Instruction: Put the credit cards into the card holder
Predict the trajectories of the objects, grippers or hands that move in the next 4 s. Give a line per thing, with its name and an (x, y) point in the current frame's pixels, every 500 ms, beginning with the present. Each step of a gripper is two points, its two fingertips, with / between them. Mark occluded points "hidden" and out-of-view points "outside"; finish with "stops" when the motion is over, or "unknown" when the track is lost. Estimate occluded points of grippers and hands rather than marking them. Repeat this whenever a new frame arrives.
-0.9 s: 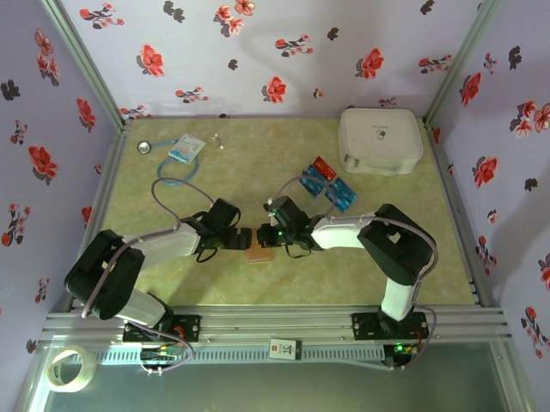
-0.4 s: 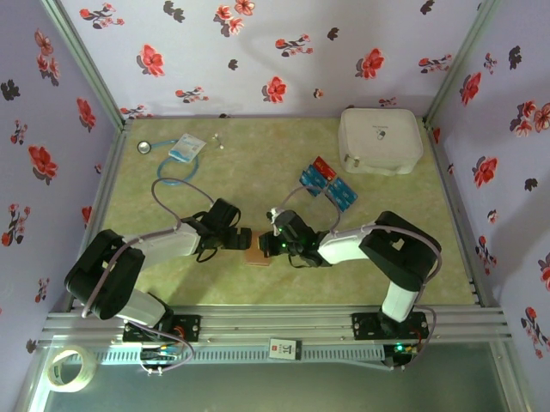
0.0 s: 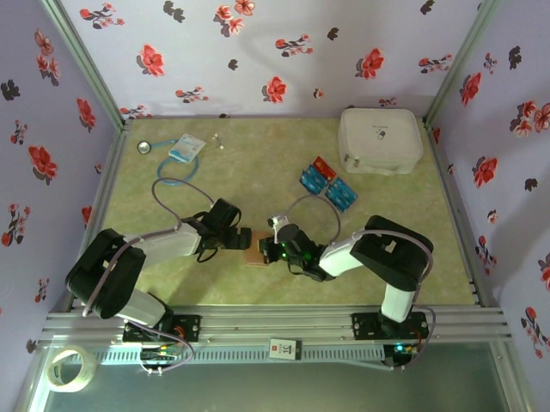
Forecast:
robot's left gripper: (216, 236)/(245, 237) (216, 236)/(245, 237) (216, 236)/(244, 237) (205, 221)/(233, 217) (181, 186)/(210, 179) (143, 177)/(176, 172) (144, 205)/(174, 200) (153, 197)/(183, 195) (152, 193)/(181, 191)
robot's right gripper: (261, 243)/(261, 243) (261, 246)/(261, 246) (258, 247)/(259, 247) (258, 251)/(277, 240) (316, 180)/(348, 178) (406, 169)/(435, 188) (396, 187)/(424, 200) (375, 195)/(404, 203) (372, 187)/(400, 194)

